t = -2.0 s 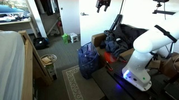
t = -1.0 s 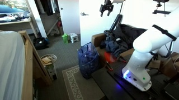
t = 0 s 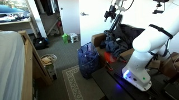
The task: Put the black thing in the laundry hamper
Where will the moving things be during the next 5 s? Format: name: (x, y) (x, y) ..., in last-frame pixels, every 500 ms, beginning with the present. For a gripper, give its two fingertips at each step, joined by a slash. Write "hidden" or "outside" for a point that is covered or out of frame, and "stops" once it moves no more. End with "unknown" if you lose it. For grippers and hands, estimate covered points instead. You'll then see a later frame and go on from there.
gripper: (110, 22)/(105, 22) (114, 25)/(109, 23) (119, 30)/(114, 29) (120, 31)/(114, 30) (120, 32)/(114, 31) (123, 34)/(117, 32) (123, 35)/(117, 34) (122, 35)/(117, 33) (122, 37)/(118, 36) (122, 37)/(118, 36) (121, 38)/(117, 37)

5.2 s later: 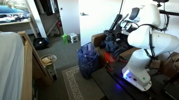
black sock with white patch: (119, 41) (117, 41) (116, 40) (115, 38) (112, 35) (110, 34) (108, 34) (106, 36) (102, 40) (97, 43) (96, 46)
gripper: (121, 38)/(116, 37) (119, 39)/(115, 38) (117, 39)/(115, 39) (116, 36)/(116, 36) (114, 31)/(113, 31) (108, 32)/(108, 32) (108, 33)/(107, 32) (106, 33)/(105, 33) (100, 36)/(99, 36) (96, 41)/(96, 41) (96, 44)/(95, 44)

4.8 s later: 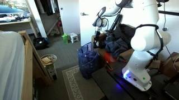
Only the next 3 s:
black sock with white patch: (96, 45) (94, 46) (91, 45) (90, 45) (89, 49) (88, 53) (88, 53)
gripper: (96, 43)/(96, 43) (93, 45)/(93, 45) (90, 43)/(90, 43) (89, 43)/(89, 43) (89, 43)/(88, 44) (90, 42)/(87, 42) (93, 39)/(90, 38)

